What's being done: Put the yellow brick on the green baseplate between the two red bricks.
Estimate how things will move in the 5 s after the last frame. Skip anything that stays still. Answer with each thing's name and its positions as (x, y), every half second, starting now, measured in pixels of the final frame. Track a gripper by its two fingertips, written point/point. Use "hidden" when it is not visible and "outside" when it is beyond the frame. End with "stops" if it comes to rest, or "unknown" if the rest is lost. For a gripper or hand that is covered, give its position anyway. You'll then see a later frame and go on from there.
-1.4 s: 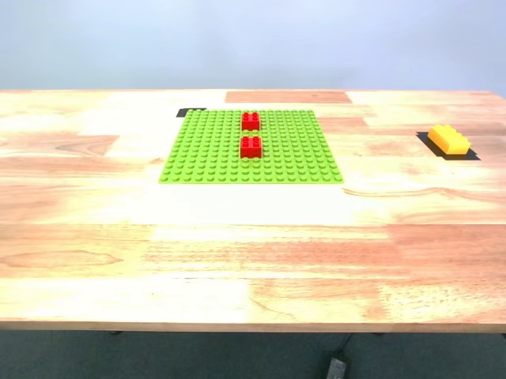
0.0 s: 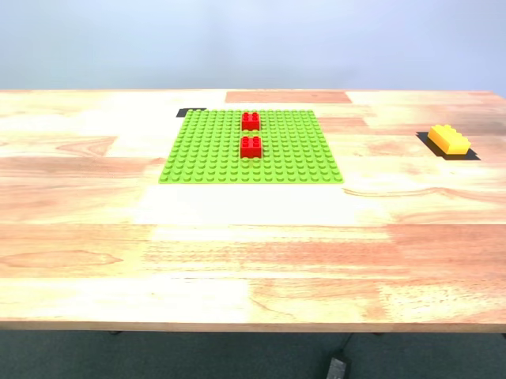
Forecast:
yellow brick: (449, 140) (449, 140) (449, 140) (448, 133) (443, 100) (438, 67) (376, 36) (290, 59) (255, 104) (250, 120) (255, 132)
right gripper: outside outside outside (427, 128)/(466, 131) (425, 99)/(456, 98) (423, 69)/(445, 65) (366, 44)/(379, 37) (286, 69)/(290, 59) (253, 114)/(255, 103) (248, 130)/(249, 118) (254, 141)/(255, 129)

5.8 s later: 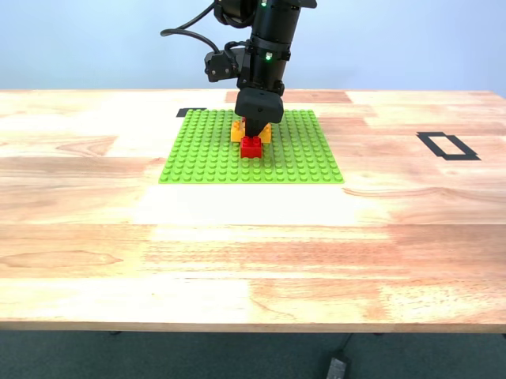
right gripper: (250, 141)/(251, 129) (247, 141)/(250, 126) (247, 131)/(249, 121) (247, 122)/(248, 115) (248, 123)/(249, 118) (249, 128)/(250, 124) outside outside outside outside outside

